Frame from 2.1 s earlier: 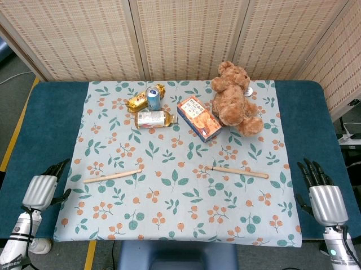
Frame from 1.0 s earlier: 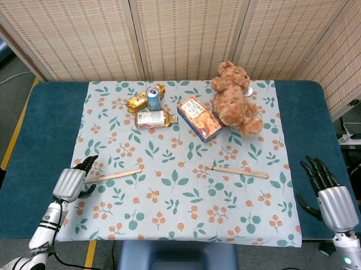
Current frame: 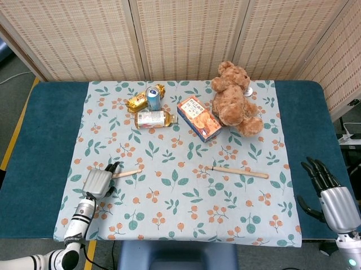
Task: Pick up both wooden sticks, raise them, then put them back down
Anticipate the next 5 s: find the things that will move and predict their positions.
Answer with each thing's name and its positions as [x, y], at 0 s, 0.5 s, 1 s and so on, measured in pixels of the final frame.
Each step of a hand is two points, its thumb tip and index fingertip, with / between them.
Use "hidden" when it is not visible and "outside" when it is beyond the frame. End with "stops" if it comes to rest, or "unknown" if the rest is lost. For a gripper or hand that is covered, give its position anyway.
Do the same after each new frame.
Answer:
wooden stick: [113, 176] [113, 176] [113, 177] [112, 177] [112, 176] [112, 174] [108, 171] [101, 170] stops
left robot hand: [113, 187]/[119, 162] [112, 182]/[114, 166] [109, 180]/[110, 168] [108, 181]/[108, 168] [107, 180]/[107, 168] [107, 179]/[107, 167] [104, 177]/[102, 165] [99, 175]/[97, 165] stops
right robot hand: [298, 196]/[302, 163] [297, 197]/[299, 164] [295, 197]/[298, 164] [295, 198]/[297, 164] [295, 197]/[297, 164] [295, 197]/[297, 163] [294, 193]/[294, 162] [274, 187]/[270, 168] [254, 180]/[250, 167] [240, 176]/[237, 167] [239, 175]/[238, 167]

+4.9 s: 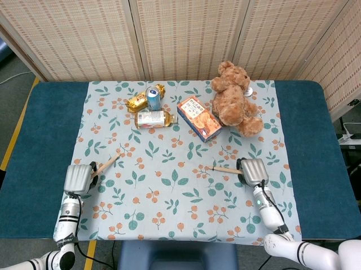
wooden stick: [99, 170] [98, 171] [96, 166] [93, 147] [100, 130] [105, 127] [109, 124] [115, 122] [124, 128] [134, 135] [137, 142]
wooden stick: [239, 172] [240, 170] [246, 164] [239, 154] [221, 144] [219, 144] [218, 141] [206, 140] [190, 133] [178, 129] [173, 130]
left robot hand: [96, 175]/[95, 167] [96, 175]/[95, 167] [95, 171]/[94, 162] [93, 151]/[91, 143] [101, 134]/[97, 127] [105, 132]/[102, 126] [109, 131]/[105, 125] [115, 131]/[111, 125] [123, 138]/[120, 131] [132, 146]/[130, 138] [136, 149]/[134, 143]
right robot hand: [239, 175]/[237, 167] [240, 173]/[239, 166] [246, 167]/[246, 160] [242, 158]/[242, 151] [223, 148]/[223, 140] [220, 148]/[220, 140] [218, 144]/[218, 137] [206, 143]/[205, 135] [191, 136]/[190, 129] [180, 133]/[180, 126] [176, 134]/[175, 127]

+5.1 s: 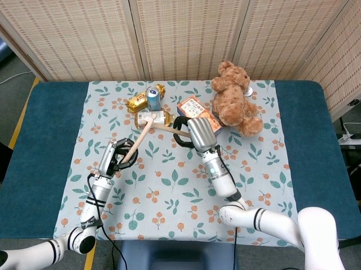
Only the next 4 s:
wooden stick: [137, 143] [138, 147] [133, 144] [118, 145] [97, 158] [95, 168] [99, 172] [96, 168] [96, 168]
wooden stick: [171, 130] [171, 128] [184, 126] [217, 128] [248, 153] [255, 161] [255, 167] stops
left robot hand: [136, 150]/[134, 144] [138, 152]/[135, 147] [132, 150]/[130, 144] [115, 151]/[114, 145] [93, 164]/[91, 158] [90, 174]/[89, 164] [95, 179]/[93, 155] [94, 180]/[90, 152] [78, 183]/[74, 152]
right robot hand: [175, 134]/[174, 127] [174, 132]/[173, 125] [187, 130]/[186, 122] [219, 133]/[220, 125] [251, 158]/[251, 151] [259, 165]/[259, 156] [261, 169]/[260, 148] [275, 173]/[276, 143] [302, 185]/[306, 151]

